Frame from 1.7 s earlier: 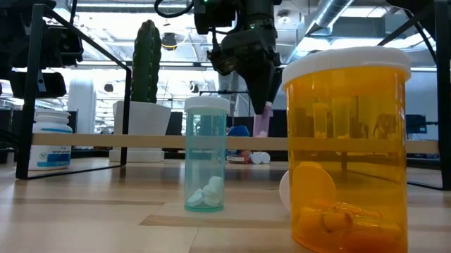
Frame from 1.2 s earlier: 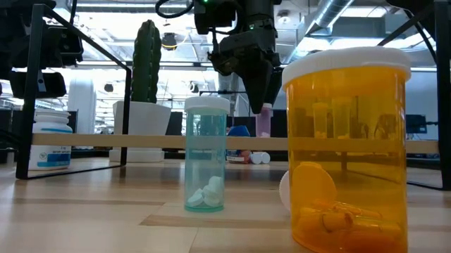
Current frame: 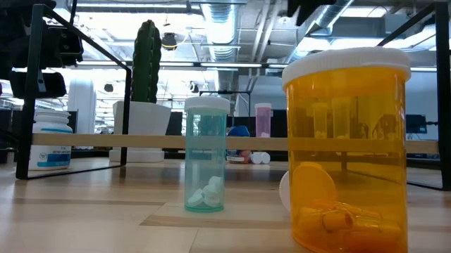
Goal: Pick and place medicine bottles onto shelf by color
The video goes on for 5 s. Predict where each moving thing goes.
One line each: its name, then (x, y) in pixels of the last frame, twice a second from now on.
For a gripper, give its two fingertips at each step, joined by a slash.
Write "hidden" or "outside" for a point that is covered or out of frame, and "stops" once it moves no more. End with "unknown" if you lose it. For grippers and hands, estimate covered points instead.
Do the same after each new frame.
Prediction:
pink pill bottle: (263, 121) (263, 121) (263, 121) (263, 121) (263, 121) (263, 121) (262, 117) (261, 114) (268, 120) (268, 121) (250, 121)
wooden shelf with black frame: (237, 141) (237, 141) (237, 141) (237, 141) (237, 141) (237, 141) (235, 135) (228, 129) (228, 139) (228, 141) (214, 141)
white supplement bottle with blue label: (48, 140) (48, 140) (48, 140) (48, 140) (48, 140) (48, 140) (48, 140) (42, 140) stops
small translucent pill bottle: (321, 121) (321, 121) (321, 121) (321, 121) (321, 121) (321, 121) (320, 119) (318, 118) (323, 121) (324, 122) (307, 122)
greenish translucent pill bottle: (341, 118) (341, 118) (341, 118) (341, 118) (341, 118) (341, 118) (340, 117) (336, 117) (344, 118) (346, 118) (326, 119)
left gripper: (56, 79)/(59, 51) (56, 79)/(59, 51) (56, 79)/(59, 51) (56, 79)/(59, 51) (55, 79)/(58, 51) (59, 80)/(64, 52) (83, 63)/(78, 37) (111, 42)/(97, 19) (102, 67)/(100, 44) (99, 74)/(99, 51) (87, 77)/(92, 57)
right gripper: (290, 18)/(298, 26) outside outside (400, 16)/(405, 14) outside outside outside outside outside outside outside

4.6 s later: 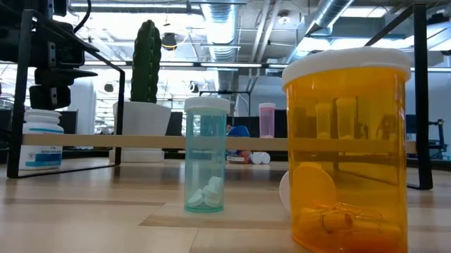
pink pill bottle: (267, 121) (245, 121) (259, 122) (259, 122) (254, 122) (254, 122) (253, 122) (252, 122) (252, 122) (251, 122) (247, 122)
wooden shelf with black frame: (228, 141) (210, 141) (225, 142) (225, 142) (219, 142) (219, 142) (219, 142) (218, 142) (218, 142) (217, 142) (213, 142)
small translucent pill bottle: (323, 122) (303, 122) (316, 122) (317, 122) (312, 122) (312, 122) (312, 122) (311, 122) (311, 122) (310, 122) (307, 122)
greenish translucent pill bottle: (346, 118) (321, 119) (334, 119) (335, 119) (329, 119) (329, 119) (328, 119) (328, 119) (328, 119) (327, 119) (323, 119)
left gripper: (98, 74)/(99, 51) (84, 78)/(90, 58) (101, 79)/(109, 60) (106, 82)/(113, 63) (103, 82)/(109, 63) (103, 82)/(110, 63) (95, 81)/(103, 61) (95, 81)/(104, 61) (97, 81)/(105, 61) (98, 81)/(105, 61) (93, 85)/(102, 56)

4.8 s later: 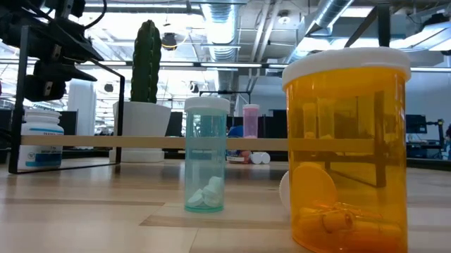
pink pill bottle: (250, 122) (242, 122) (242, 122) (242, 122) (244, 121) (253, 121) (266, 121) (268, 121) stops
wooden shelf with black frame: (216, 142) (208, 142) (208, 142) (208, 142) (210, 142) (220, 141) (233, 141) (236, 141) stops
small translucent pill bottle: (309, 122) (302, 122) (302, 122) (302, 122) (304, 122) (313, 121) (324, 121) (326, 121) stops
greenish translucent pill bottle: (326, 119) (318, 119) (318, 119) (318, 119) (320, 119) (330, 119) (344, 118) (346, 118) stops
left gripper: (98, 80)/(105, 60) (86, 91)/(97, 49) (68, 67)/(80, 21) (80, 62)/(92, 16) (90, 66)/(106, 19) (101, 66)/(119, 16) (110, 59)/(128, 12) (111, 32)/(126, 6) (113, 5)/(124, 1) (135, 0)/(141, 0) outside

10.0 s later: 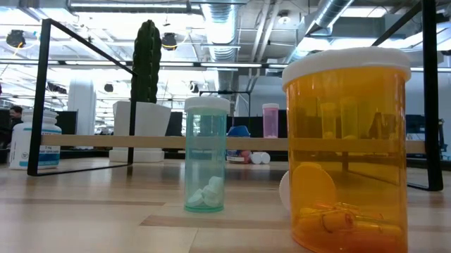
yellow pill bottle: hidden hidden (309, 1) (288, 37) (283, 81) (296, 102) (305, 115) (303, 117) (298, 119) stops
right gripper: outside outside outside (288, 22)/(296, 28) (280, 70)/(286, 72) (293, 93)/(298, 93) (302, 105)/(308, 105) (299, 106)/(305, 107) (294, 108)/(301, 109) stops

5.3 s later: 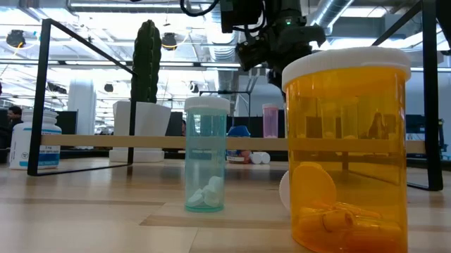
right gripper: (294, 114)/(303, 114) (297, 90)/(305, 91) (300, 59)/(307, 60) outside outside outside outside outside outside outside outside

